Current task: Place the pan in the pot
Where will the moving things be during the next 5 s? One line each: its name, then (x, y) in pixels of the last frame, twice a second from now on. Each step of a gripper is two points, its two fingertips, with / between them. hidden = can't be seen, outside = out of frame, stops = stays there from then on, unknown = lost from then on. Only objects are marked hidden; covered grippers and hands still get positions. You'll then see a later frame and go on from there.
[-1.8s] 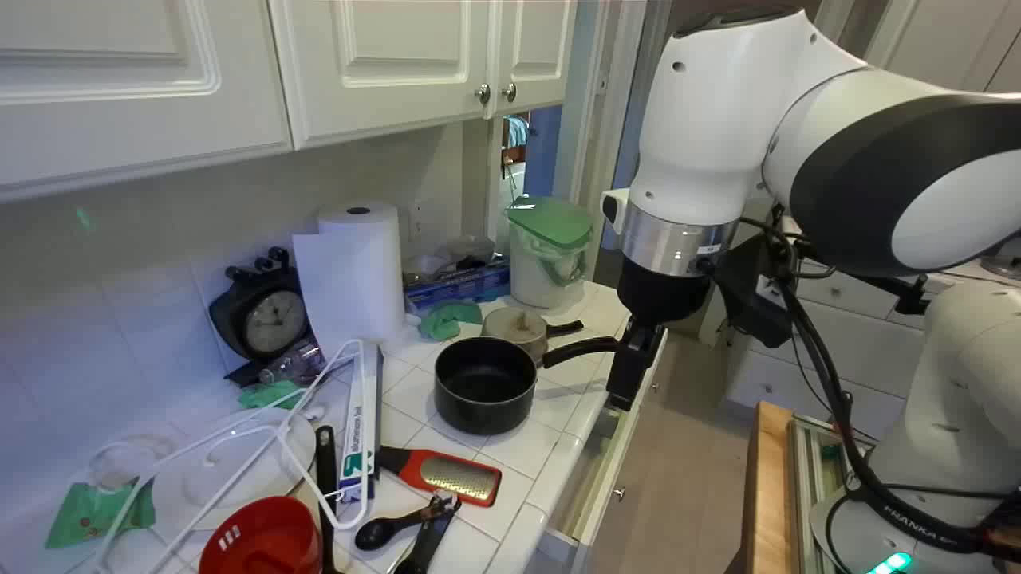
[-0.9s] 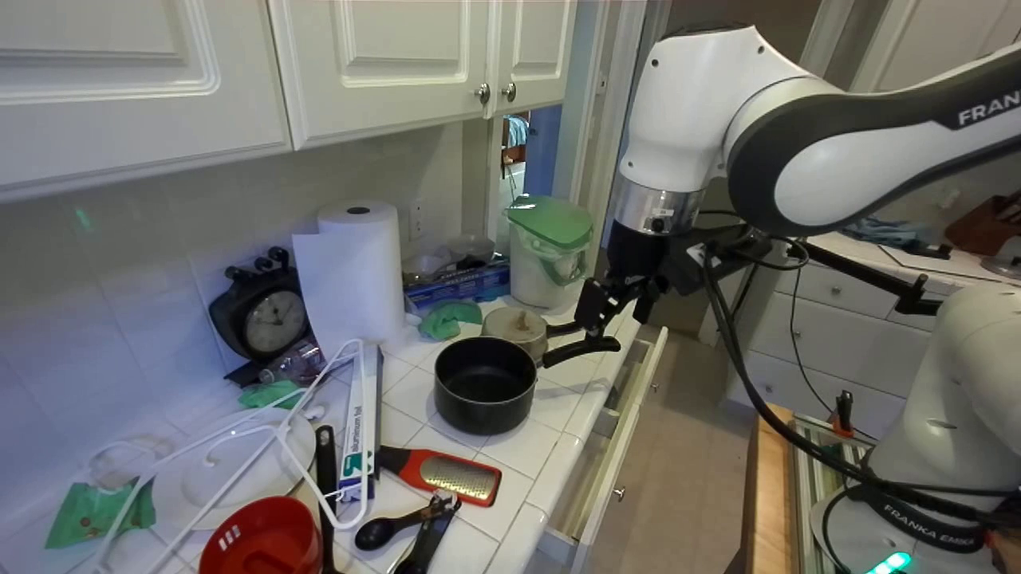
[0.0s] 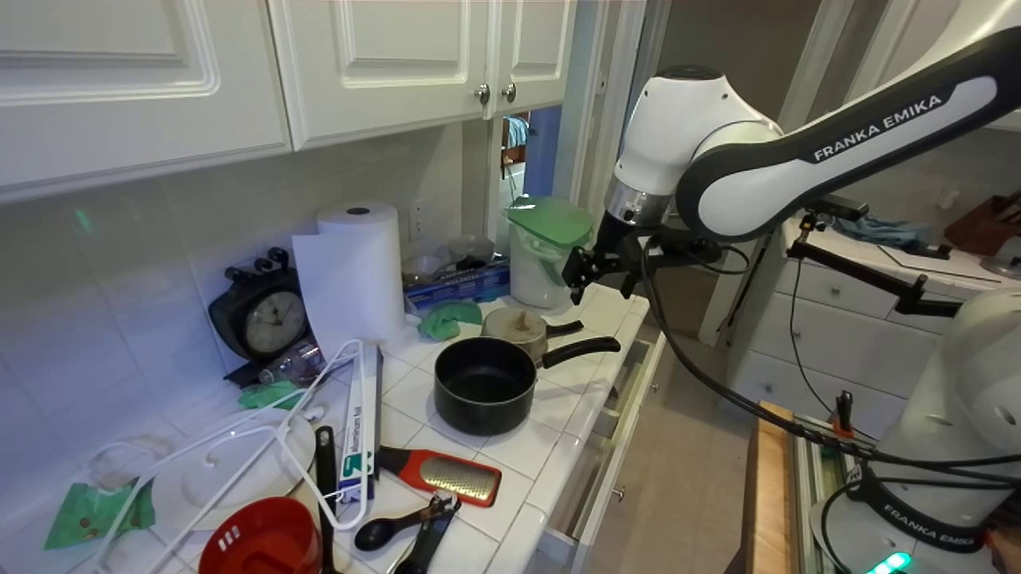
gripper: (622, 294)/(576, 299) (634, 291)/(587, 287) (623, 289)/(580, 280) (624, 294)/(582, 284) (627, 296)/(588, 284) (615, 307)/(579, 292) (619, 305)/(583, 291) (607, 309)/(571, 294) (603, 310)/(568, 295) (599, 314)/(565, 300) (588, 320)/(554, 306)

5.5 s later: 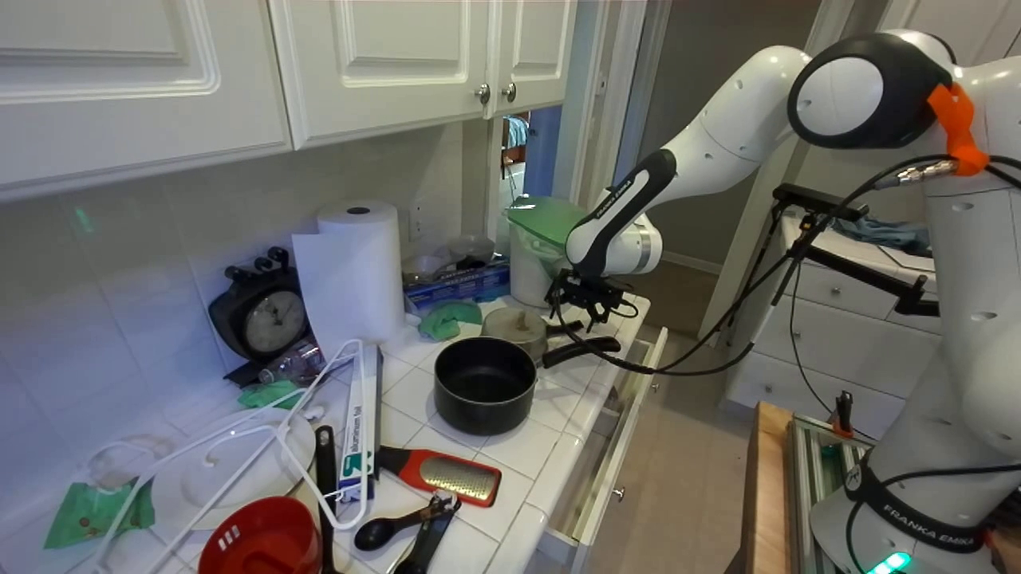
small silver pan: (520, 333) (531, 342) (543, 351) (550, 357) (541, 349) (532, 341) (525, 335) (518, 331) (506, 322) (494, 311) (486, 304)
gripper: (587, 330)/(554, 317) (579, 332)/(558, 324) (572, 328)/(562, 324) (572, 327)/(564, 323) (571, 323)/(563, 319) (567, 305)/(559, 301) (561, 300)/(553, 295) (553, 293)/(546, 289) (539, 271)/(531, 267) (525, 251)/(517, 247) (517, 241)/(508, 237)

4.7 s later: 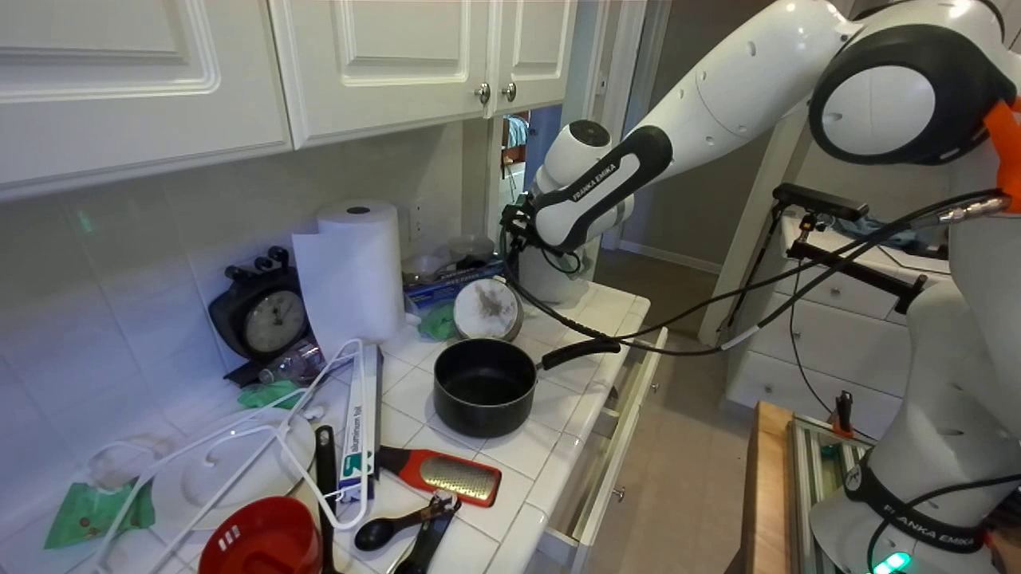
small silver pan: (490, 308) (485, 303) (483, 301) (482, 295) (481, 289) (482, 285) (484, 294) (485, 311) (487, 324) (489, 332) (493, 318)
gripper: (521, 248)/(513, 243) (516, 237)/(507, 233) (513, 234)/(504, 230) (509, 223)/(499, 220) (507, 210)/(497, 206) (509, 200)/(498, 197) (505, 205)/(493, 202) (505, 219)/(493, 217) (505, 238)/(493, 238) (497, 242)/(485, 242) (499, 228)/(488, 228)

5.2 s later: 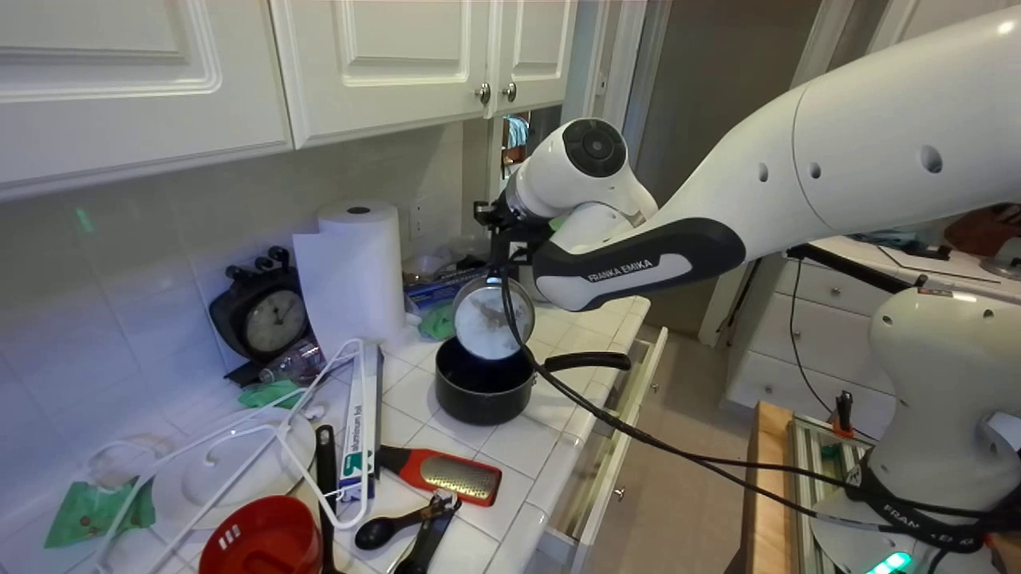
small silver pan: (495, 312) (495, 308) (491, 316) (488, 324) (488, 331) (489, 337) (489, 339) (488, 341) (487, 351) (487, 363) (486, 365)
gripper: (501, 225)/(490, 225) (501, 221)/(490, 220) (493, 229)/(481, 229) (488, 236)/(477, 236) (487, 243)/(476, 244) (492, 253)/(480, 253) (493, 256)/(481, 256) (495, 258)/(484, 257) (510, 264)/(478, 262) (520, 264)/(474, 260) (528, 270)/(482, 265)

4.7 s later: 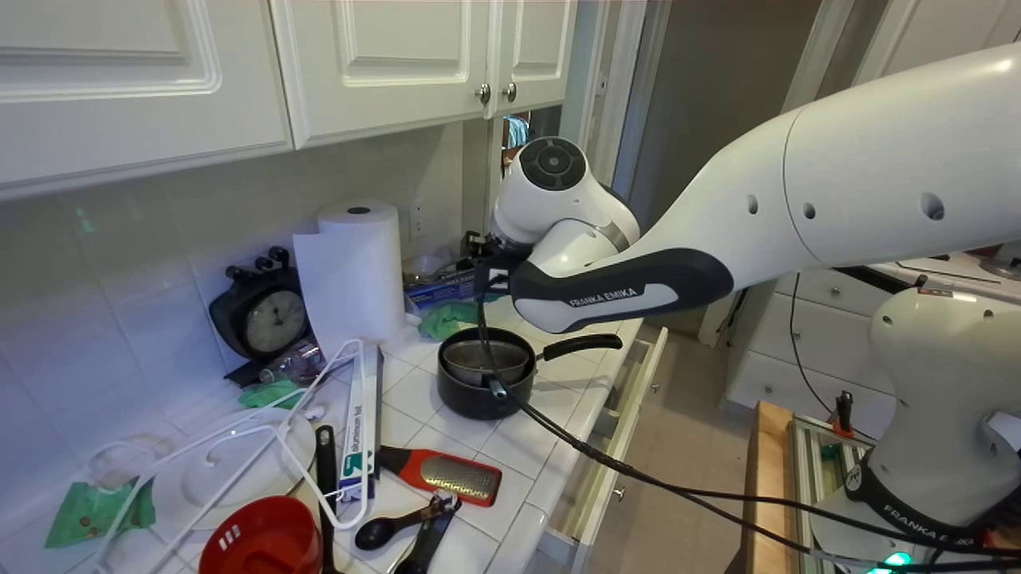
gripper: (522, 263)/(476, 259) (535, 277)/(489, 271) (551, 283)/(506, 280) (564, 306)/(519, 309) (563, 308)/(518, 310) (542, 307)/(496, 305) (525, 328)/(478, 324) (535, 363)/(489, 363) (517, 365)/(473, 369) (515, 376)/(470, 383) (511, 386)/(484, 392)

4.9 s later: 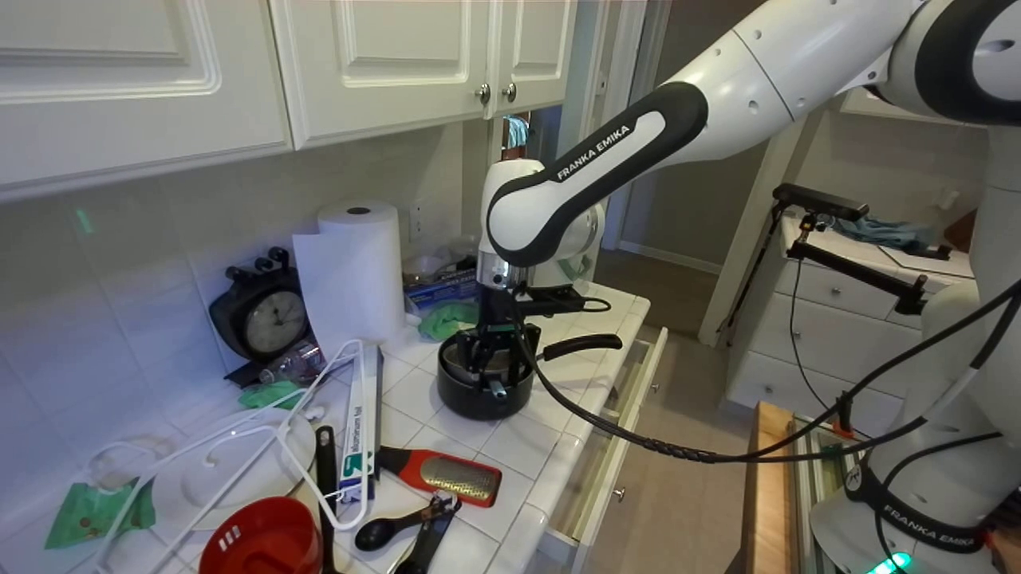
small silver pan: (485, 365) (466, 370) (468, 362) (467, 357) (463, 353) (460, 349) (462, 350) (465, 350) stops
black pot: (491, 371) (475, 375) (476, 367) (474, 362) stops
gripper: (513, 384)/(480, 391) (505, 389)/(492, 391) (504, 381)/(491, 383) (508, 366)/(496, 369) (505, 350)/(495, 353) (508, 343)/(501, 347) (516, 342)/(511, 346) (519, 341)/(514, 346) (523, 341)/(520, 346) (526, 338)/(518, 346) (532, 311)/(513, 328)

